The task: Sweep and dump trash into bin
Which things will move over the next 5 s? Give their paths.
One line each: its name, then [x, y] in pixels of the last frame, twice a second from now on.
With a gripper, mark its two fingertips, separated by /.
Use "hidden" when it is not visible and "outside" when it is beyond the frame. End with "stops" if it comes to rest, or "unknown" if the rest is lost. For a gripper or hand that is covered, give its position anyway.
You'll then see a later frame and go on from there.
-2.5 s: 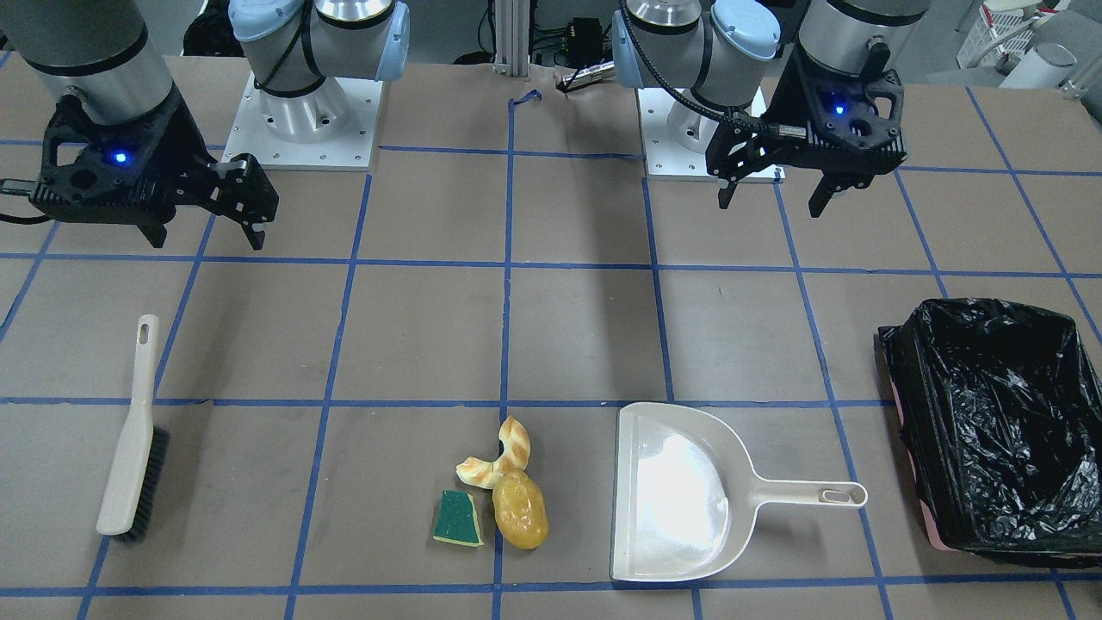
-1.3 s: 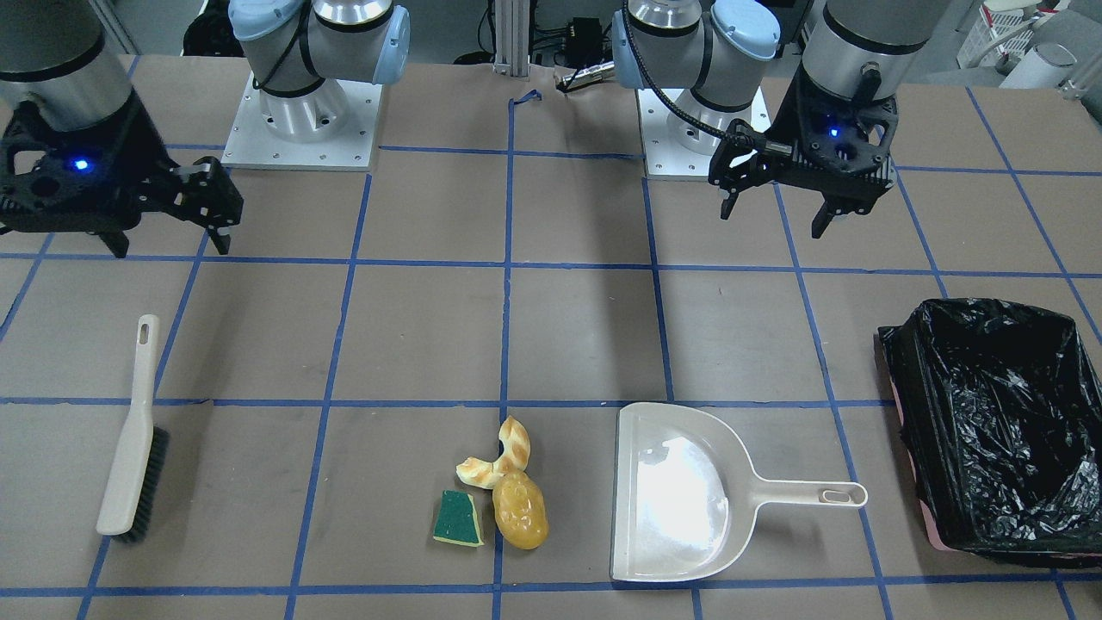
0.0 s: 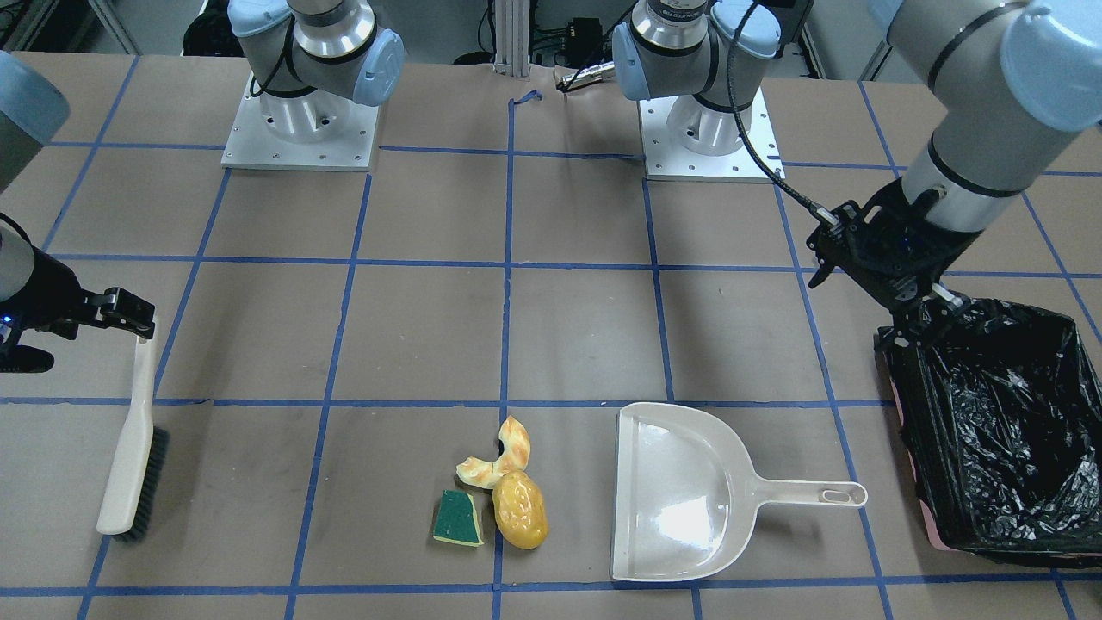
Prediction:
white hand brush with black bristles: [133, 441] [133, 441] [133, 441] [133, 441] [133, 441] [130, 442] [135, 445] [185, 462] [236, 478] [296, 487] [371, 482]
robot's left gripper: [880, 377]/[827, 315] [872, 463]/[843, 392] [852, 527]/[837, 456] [825, 538]/[815, 472] [817, 536]/[808, 473] [812, 526]/[805, 485] [808, 518]/[804, 493] stops
robot's right gripper: [157, 337]/[87, 339] [169, 349]/[103, 353] [177, 350]/[119, 354] [173, 351]/[127, 353] [170, 352]/[137, 354] [164, 353]/[145, 354] [157, 353]/[137, 354] [171, 369]/[151, 370] [240, 385]/[220, 385] [328, 391]/[308, 391] [400, 388]/[382, 387]

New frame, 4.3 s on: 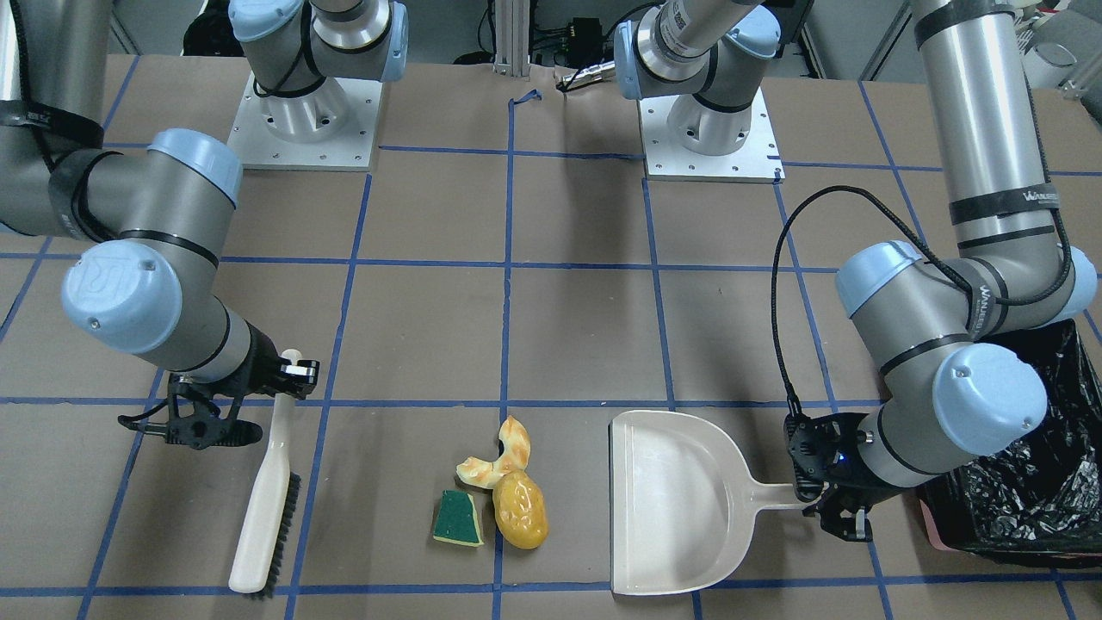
white hand brush with black bristles: [269, 489] [344, 484] [392, 478] [422, 472] [452, 467] [494, 471] [545, 480] [577, 483] [602, 481] [633, 478] [628, 472]
green and yellow sponge: [458, 518] [458, 518] [462, 518] [468, 517] [476, 516] [517, 521] [568, 531] [602, 533] [628, 530] [657, 530] [658, 532]
yellow-brown potato: [520, 510] [520, 510] [520, 510] [520, 510] [522, 510] [562, 516] [614, 524] [651, 532] [676, 537] [700, 540] [703, 541]
croissant: [499, 456] [499, 456] [500, 456] [501, 456] [505, 457] [539, 461] [578, 468] [603, 467] [626, 464] [657, 462] [660, 462]
robot's right gripper: [302, 391]/[283, 390] [379, 391]/[361, 389] [426, 381]/[408, 379] [460, 369]/[442, 365] [495, 364]/[478, 360] [544, 372]/[528, 367] [592, 382]/[575, 378] [625, 376]/[608, 372] [658, 370]/[640, 367] [673, 364]/[655, 361] [660, 361]/[642, 358]

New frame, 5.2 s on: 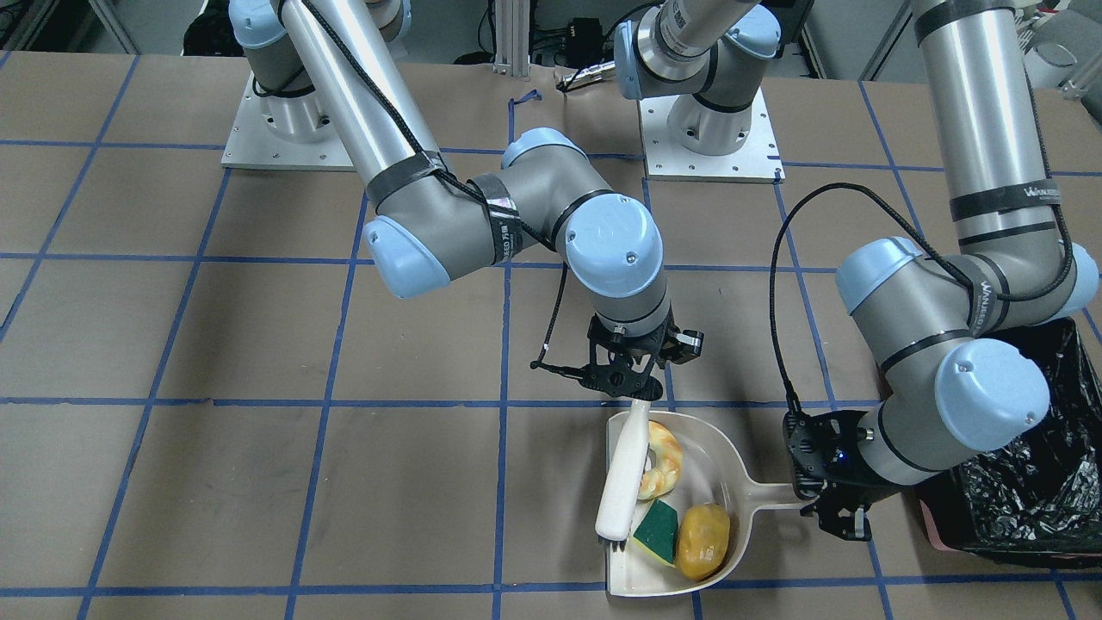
white hand brush with black bristles: [623, 470] [496, 462] [359, 454] [205, 447] [170, 447] [143, 449] [126, 451] [122, 455] [126, 457] stops
white dustpan: [696, 501] [709, 500] [750, 486] [846, 445] [929, 397] [1010, 348] [1067, 319] [1088, 316] [1084, 331] [1080, 346] [1075, 353]
green and yellow sponge: [656, 532] [675, 532] [721, 519] [823, 480] [916, 430] [1008, 379] [1067, 347] [1080, 342] [1032, 362] [985, 381] [957, 384]
yellow-brown potato: [703, 541] [724, 540] [773, 525] [878, 482] [966, 431] [1052, 379] [1100, 350] hidden hidden [969, 434] [968, 434]
croissant: [659, 462] [671, 458] [707, 443] [795, 402] [881, 359] [968, 315] [1028, 288] [1050, 285] [1044, 301] [1038, 318] [1007, 351]
robot's left gripper: [803, 511]/[798, 486] [803, 510]/[797, 485] [861, 488]/[852, 462] [965, 432]/[952, 406] [1092, 360]/[1074, 336] outside outside outside outside outside outside
robot's right gripper: [653, 355]/[635, 351] [572, 345]/[553, 339] [416, 337]/[396, 332] [256, 340]/[235, 338] [167, 346]/[147, 344] [167, 354]/[148, 354] [160, 361]/[140, 360] [160, 368]/[141, 367] [163, 370]/[144, 369] [167, 372]/[148, 371] [176, 374]/[115, 372]

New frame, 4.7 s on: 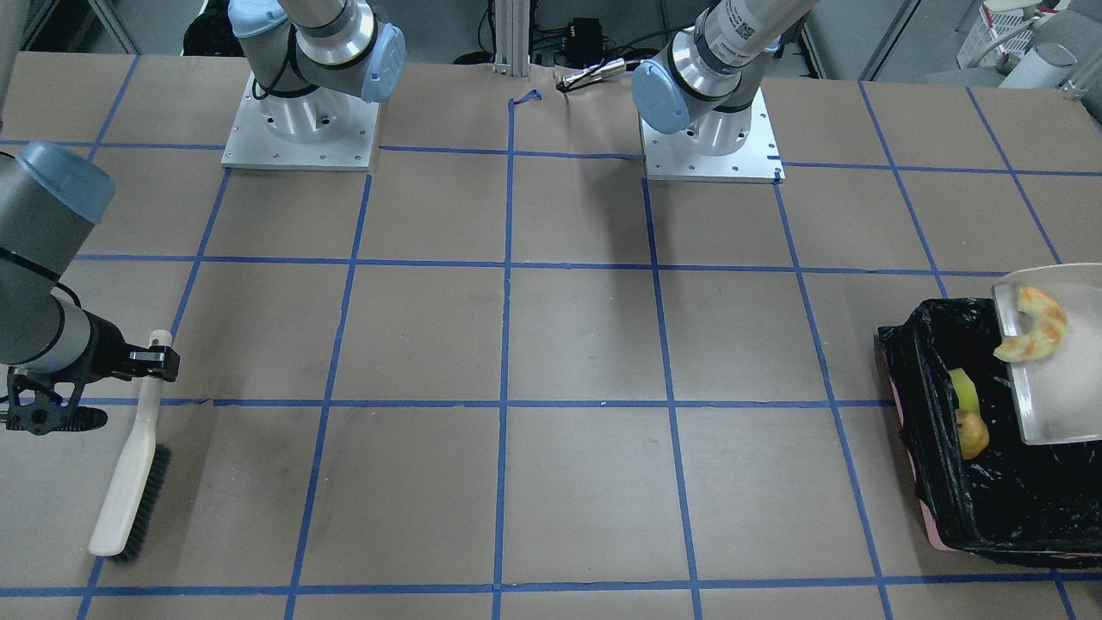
white dustpan: [1078, 353] [1073, 353] [1074, 353] [994, 378] [890, 411] [794, 446] [731, 481] [722, 487] [714, 492] stops
green and yellow sponge: [962, 391] [952, 377] [950, 371] [950, 370] [950, 370] [950, 370] [950, 370] hidden hidden hidden hidden
croissant: [1035, 325] [981, 375] [969, 383] [968, 384] [968, 384] [968, 384] [968, 384] hidden hidden hidden hidden
robot's left gripper: outside outside outside outside [1078, 414]/[1067, 387] [926, 472]/[920, 446] [851, 507]/[847, 481] [827, 512]/[824, 487] [822, 509]/[819, 484] [815, 509]/[810, 478] [829, 505]/[815, 445]
robot's right gripper: [167, 373]/[142, 373] [169, 372]/[98, 369] [119, 348]/[36, 341] [156, 307]/[70, 302] [260, 274]/[175, 273] [299, 238]/[217, 241] [298, 234]/[217, 237] [294, 230]/[212, 232] [280, 222]/[196, 221] stops

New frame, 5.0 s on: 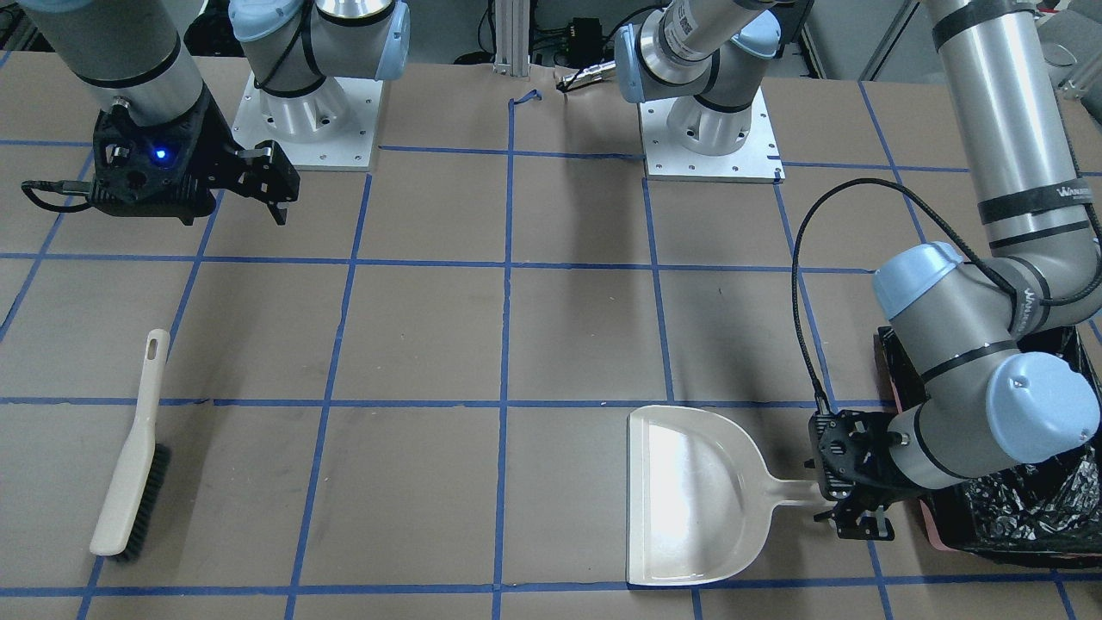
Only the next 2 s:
robot's left gripper: [830, 503]/[816, 443] [812, 442]/[778, 381] [812, 320]/[750, 270] [798, 243]/[720, 225] [803, 224]/[723, 221]

